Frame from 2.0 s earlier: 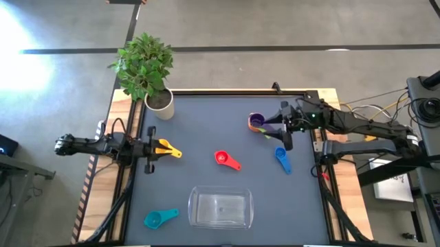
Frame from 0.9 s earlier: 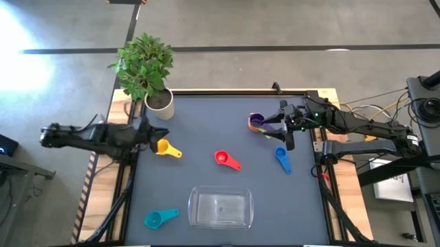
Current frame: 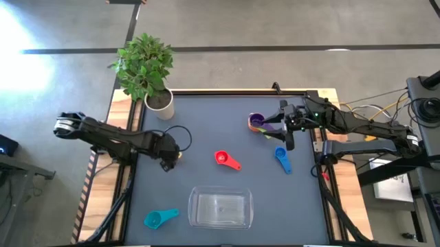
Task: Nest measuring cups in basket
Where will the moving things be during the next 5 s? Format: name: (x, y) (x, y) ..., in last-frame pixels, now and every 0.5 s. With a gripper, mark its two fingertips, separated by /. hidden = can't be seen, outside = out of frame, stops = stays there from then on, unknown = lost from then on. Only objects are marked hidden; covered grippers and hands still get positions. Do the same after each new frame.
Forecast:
yellow measuring cup: (168, 148) (168, 149) (181, 143) (206, 135) (219, 130) (222, 126) (222, 126) (221, 126) (221, 125) (221, 125) (228, 122)
robot's left gripper: (161, 149)/(168, 159) (163, 154)/(167, 158) (181, 154)/(181, 154) (204, 144)/(204, 144) (217, 136)/(217, 136) (221, 134)/(221, 134) (220, 135)/(220, 135) (221, 135)/(221, 135) (220, 136)/(221, 137) (217, 134)/(221, 141) (210, 131)/(215, 141)
robot's right gripper: (264, 133)/(262, 123) (264, 133)/(262, 123) (264, 133)/(262, 123) (252, 134)/(252, 123) (240, 135)/(240, 120) (229, 133)/(229, 119) (225, 133)/(226, 123) (227, 131)/(227, 126) (227, 131)/(227, 126) (227, 129)/(227, 124) (235, 125)/(235, 120)

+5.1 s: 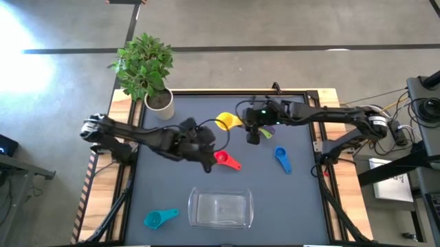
yellow measuring cup: (230, 121) (254, 115) (259, 118) (261, 121) stops
robot's left gripper: (209, 133)/(214, 143) (213, 140)/(217, 149) (213, 143)/(217, 152) (214, 143)/(217, 152) (213, 146)/(216, 155) (210, 155)/(211, 165) (196, 170)/(197, 178) (168, 196)/(172, 203) (153, 207)/(158, 215) (151, 210)/(155, 218) (149, 211)/(153, 218)
robot's right gripper: (239, 125)/(239, 120) (260, 120)/(262, 116) (264, 121)/(266, 117) (264, 125)/(266, 121) (263, 128)/(268, 119) (260, 126)/(263, 117) (257, 132)/(258, 121) (258, 141)/(258, 129) stops

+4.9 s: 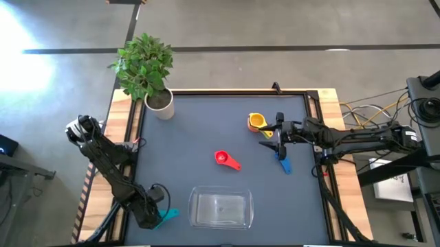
teal measuring cup: (161, 218) (161, 215) (163, 189) (191, 158) (211, 148) (217, 144) stops
robot's left gripper: (149, 211)/(154, 218) (151, 213)/(151, 214) (153, 187)/(154, 187) (182, 156)/(182, 156) (200, 145)/(200, 145) (205, 140)/(205, 140) (208, 141)/(208, 141) stops
robot's right gripper: (258, 141)/(258, 130) (259, 141)/(258, 129) (252, 139)/(252, 127) (239, 145)/(237, 131) (225, 145)/(222, 129) (222, 148)/(218, 133) (222, 149)/(218, 134) (221, 148)/(218, 136) (222, 148)/(220, 137) stops

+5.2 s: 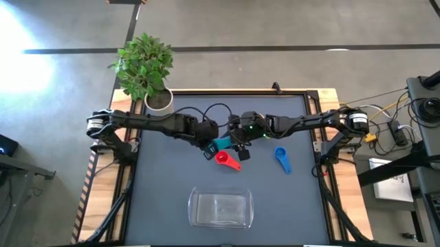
teal measuring cup: (220, 144) (220, 145) (220, 146) (220, 148) (221, 148) (222, 148) (222, 147) (222, 146) (221, 145) (218, 149) (215, 152)
robot's right gripper: (223, 146)/(221, 137) (223, 149)/(220, 139) (222, 149)/(220, 139) (222, 150)/(220, 139) (224, 151)/(221, 140) (225, 153)/(222, 140) (225, 154)/(222, 140) (224, 148)/(223, 140) (224, 146)/(223, 140) (227, 142)/(226, 138) (236, 136)/(235, 134)

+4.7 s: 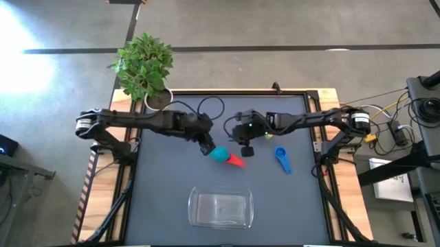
teal measuring cup: (217, 152) (214, 152) (214, 153) (214, 154) (214, 153) (214, 152) (214, 151) (214, 148) (219, 142) (227, 128) (234, 126)
red measuring cup: (232, 159) (232, 157) (232, 158) (233, 165) (234, 171) stops
robot's left gripper: (209, 135)/(212, 139) (206, 147)/(209, 152) (207, 146)/(210, 155) (209, 148)/(212, 158) (210, 147)/(212, 157) (217, 145)/(220, 156) (220, 142)/(224, 155) (222, 145)/(225, 156) (227, 136)/(229, 147) (233, 121)/(236, 133) (240, 118)/(242, 131)
robot's right gripper: (230, 139)/(230, 137) (241, 136)/(240, 134) (248, 140)/(248, 135) (248, 141)/(247, 134) (248, 141)/(247, 134) (248, 141)/(247, 134) (248, 141)/(247, 134) (248, 141)/(247, 134) (248, 141)/(247, 134) (245, 140)/(243, 131) (233, 135)/(232, 119)

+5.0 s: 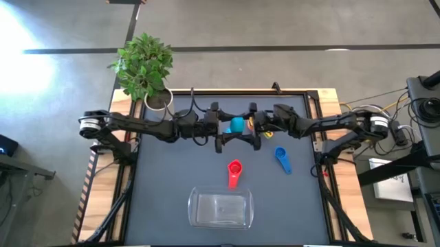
teal measuring cup: (234, 126) (237, 126) (238, 125) (251, 120) (261, 117) (261, 120) stops
robot's left gripper: (240, 118)/(242, 131) (242, 119)/(243, 132) (241, 118)/(243, 131) (233, 117)/(237, 133) (224, 122)/(229, 137) (223, 126)/(228, 140) (223, 127)/(228, 142) (220, 135)/(225, 150) (223, 143)/(228, 155) (232, 151)/(236, 162) (234, 158)/(235, 162)
robot's right gripper: (233, 135)/(232, 119) (229, 135)/(227, 121) (229, 133)/(228, 127) (242, 130)/(243, 124) (268, 126)/(270, 121) (266, 129)/(268, 124) (266, 128)/(269, 120) (277, 139)/(282, 131) (273, 142)/(277, 134) stops

